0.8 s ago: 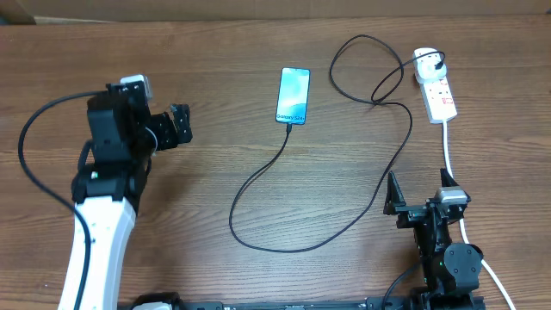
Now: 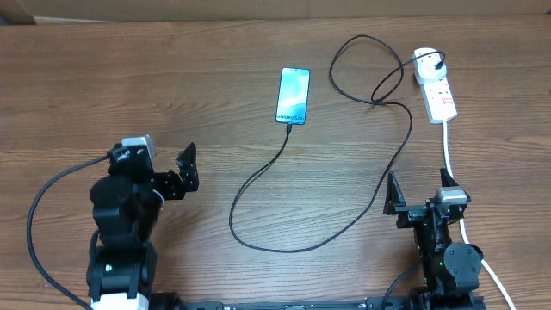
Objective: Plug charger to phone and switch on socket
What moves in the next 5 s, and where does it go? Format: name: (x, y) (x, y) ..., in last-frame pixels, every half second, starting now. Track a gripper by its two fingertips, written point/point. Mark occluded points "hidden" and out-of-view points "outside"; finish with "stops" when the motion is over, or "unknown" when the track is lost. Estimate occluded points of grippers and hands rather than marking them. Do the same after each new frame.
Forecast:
robot's left gripper: (146, 152)/(190, 149) (148, 156)/(193, 155) (142, 160)/(189, 160) (141, 171)/(189, 172) (140, 174)/(186, 174) (135, 186)/(180, 179) stops

